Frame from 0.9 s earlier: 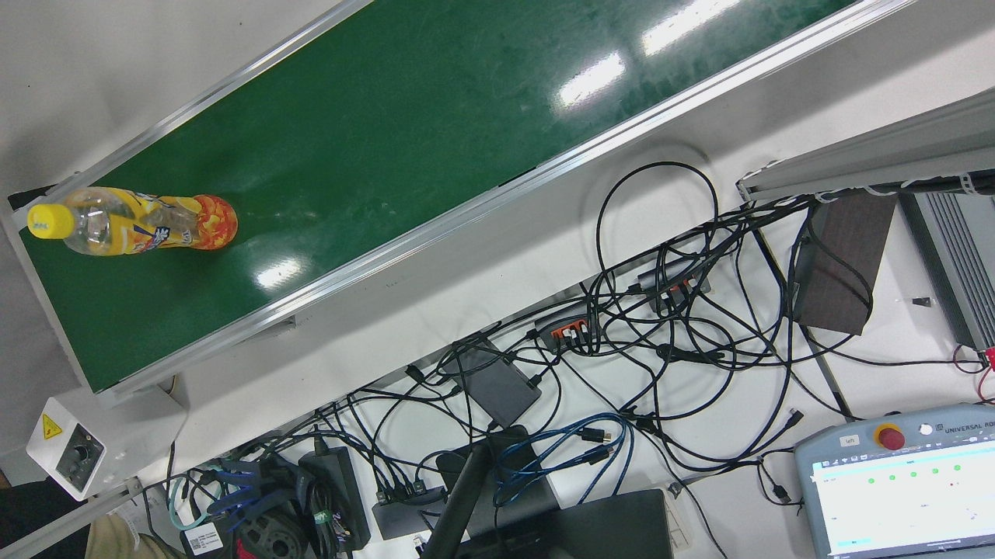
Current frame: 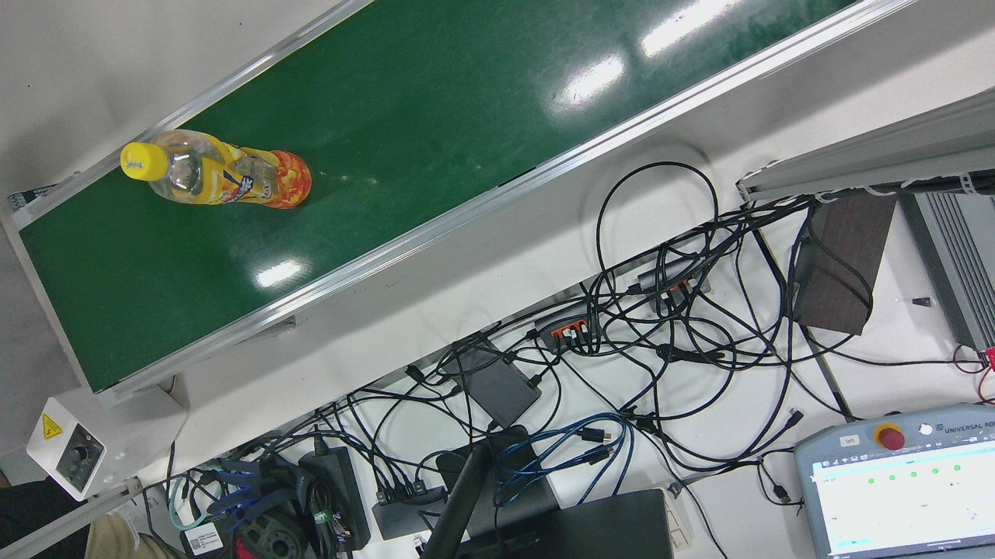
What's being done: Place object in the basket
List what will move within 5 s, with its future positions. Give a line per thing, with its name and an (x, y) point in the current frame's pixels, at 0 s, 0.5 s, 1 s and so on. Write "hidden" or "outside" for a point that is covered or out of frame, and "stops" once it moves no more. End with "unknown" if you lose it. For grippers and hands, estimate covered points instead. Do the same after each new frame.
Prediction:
plastic bottle with yellow cap: (218, 172) (272, 140) (328, 106) (386, 71) (445, 39) (512, 18) (579, 0) (644, 0) hidden hidden hidden

